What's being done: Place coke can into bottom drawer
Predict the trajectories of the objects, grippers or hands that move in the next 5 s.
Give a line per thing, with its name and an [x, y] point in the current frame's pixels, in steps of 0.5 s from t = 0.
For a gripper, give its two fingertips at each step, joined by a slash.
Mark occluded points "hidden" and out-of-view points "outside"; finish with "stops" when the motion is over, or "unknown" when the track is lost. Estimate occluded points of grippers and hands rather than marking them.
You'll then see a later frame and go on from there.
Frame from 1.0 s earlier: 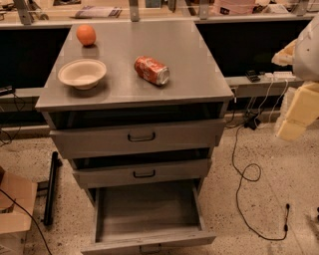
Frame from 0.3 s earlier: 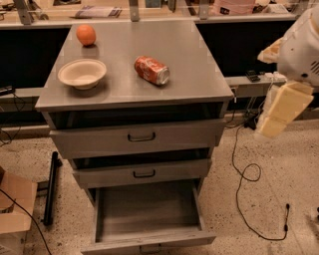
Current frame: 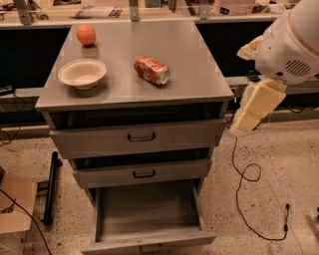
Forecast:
red coke can: [152, 70] [152, 70] [152, 70] [152, 70] [152, 70] [152, 70] [151, 70] [148, 70] [143, 71] [140, 74] [140, 83]
robot gripper: [236, 132]/[238, 54] [211, 121]/[216, 48] [201, 114]/[204, 46] [185, 113]/[194, 53] [165, 106]/[178, 57] [158, 100]/[172, 56] [150, 94]/[161, 57] [145, 89]/[152, 59] [145, 84]/[151, 63] [146, 89]/[150, 65] [151, 99]/[151, 69]

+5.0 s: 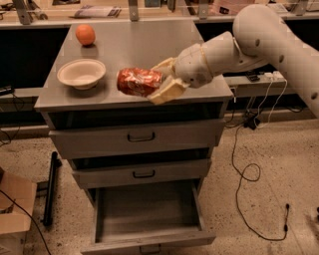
red coke can: [140, 83] [142, 123] [144, 167] [144, 178] [145, 189] [147, 198] [155, 200] [153, 202] [147, 203] [144, 209] [146, 216]
robot gripper: [151, 99]/[151, 69] [155, 138]/[151, 106] [158, 182]/[153, 151] [157, 192]/[153, 163] [157, 202]/[153, 175] [158, 209]/[155, 185] [163, 211]/[162, 190] [160, 212]/[161, 191] [153, 213]/[155, 194] [148, 219]/[152, 201] [150, 226]/[154, 210]

